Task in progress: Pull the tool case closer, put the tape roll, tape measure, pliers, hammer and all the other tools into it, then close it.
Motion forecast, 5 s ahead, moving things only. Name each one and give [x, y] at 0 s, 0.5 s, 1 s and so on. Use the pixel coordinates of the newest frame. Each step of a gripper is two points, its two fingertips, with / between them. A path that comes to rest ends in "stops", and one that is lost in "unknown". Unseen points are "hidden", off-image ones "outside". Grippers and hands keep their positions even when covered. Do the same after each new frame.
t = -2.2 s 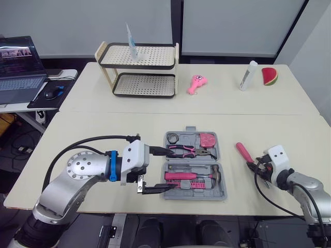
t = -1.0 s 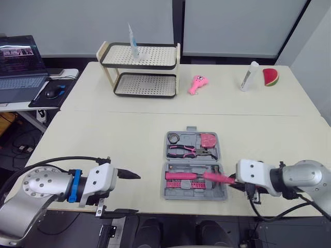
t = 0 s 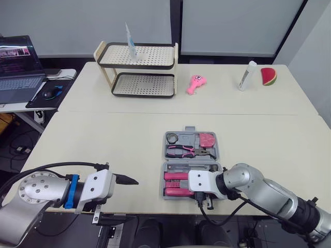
pink-handled screwdriver: [192, 193] [191, 192] [191, 192] [191, 192] [191, 192] [191, 192] [191, 192] [191, 192] [192, 196] [194, 203] [194, 205]
grey tool case: [193, 165] [193, 165] [193, 165] [193, 165] [193, 165] [193, 165] [193, 165] [193, 165] [194, 169] [195, 174] [195, 175]
black tape roll: [172, 138] [172, 138] [172, 138] [172, 138] [172, 138] [172, 138] [172, 138] [172, 138] [173, 141] [174, 145] [174, 146]
pink tape measure: [207, 140] [207, 140] [207, 140] [207, 140] [207, 140] [207, 140] [207, 140] [207, 140] [208, 143] [210, 147] [210, 148]
pink and black pliers: [188, 151] [188, 151] [188, 151] [188, 151] [188, 151] [188, 151] [188, 151] [188, 151] [189, 154] [190, 159] [190, 160]
pink-handled hammer: [193, 176] [193, 176] [193, 176] [193, 176] [193, 176] [193, 176] [193, 176] [193, 176] [194, 180] [195, 185] [195, 187]
pink bit holder: [185, 185] [185, 185] [185, 185] [185, 185] [185, 185] [185, 185] [185, 185] [185, 185] [185, 189] [186, 195] [187, 196]
thin clear tester screwdriver: [187, 167] [187, 167] [187, 167] [187, 167] [187, 167] [187, 167] [187, 167] [187, 167] [188, 170] [189, 176] [189, 177]
left gripper: [139, 183]/[133, 219] [139, 183]/[133, 219] [140, 182]/[133, 218] [140, 181]/[134, 218] [132, 164]/[136, 191] [140, 161]/[144, 170] [156, 162]/[157, 163] [165, 159]/[166, 160] [168, 162]/[169, 164] [169, 167]/[170, 168] [170, 168]/[170, 169]
right gripper: [190, 197]/[191, 191] [185, 202]/[186, 186] [187, 190]/[187, 183] [187, 190]/[187, 187] [201, 178]/[202, 175] [218, 165]/[218, 163] [220, 161]/[220, 160] [216, 161]/[217, 159] [216, 164]/[217, 163] [217, 170]/[218, 168] [218, 171]/[218, 169]

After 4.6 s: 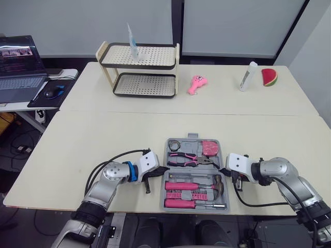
black tape roll: [174, 146] [174, 146] [174, 146] [174, 146] [174, 146] [174, 146] [174, 146] [174, 146] [174, 146] [168, 145] [165, 146]
left gripper: [170, 168]/[170, 169] [170, 168]/[170, 169] [170, 168]/[170, 169] [164, 176]/[164, 178] [183, 190]/[183, 192] [189, 197]/[189, 199] [189, 196]/[189, 198] [189, 196]/[189, 198] [188, 196]/[188, 198] [186, 198]/[186, 200] [185, 198]/[185, 200]
right gripper: [218, 171]/[218, 169] [218, 171]/[218, 169] [218, 171]/[218, 169] [233, 173]/[234, 171] [233, 172]/[234, 170] [230, 165]/[230, 164] [224, 153]/[224, 151] [213, 147]/[213, 145] [204, 147]/[205, 145] [199, 144]/[203, 145] [198, 145]/[204, 141]

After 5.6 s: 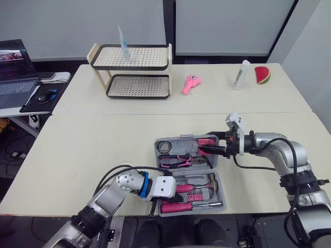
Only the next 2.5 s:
grey tool case: [189, 175] [191, 178] [195, 193] [196, 193] stops
pink tape measure: [206, 146] [212, 153] hidden hidden hidden hidden
left gripper: [183, 199]/[183, 201] [156, 197]/[156, 199] [139, 189]/[139, 191] [148, 187]/[148, 189] [157, 186]/[157, 188] [166, 184]/[167, 186]
right gripper: [198, 148]/[205, 134] [204, 161]/[208, 141] [245, 201]/[240, 173] [239, 199]/[236, 179] [233, 197]/[232, 186] [228, 195]/[228, 193]

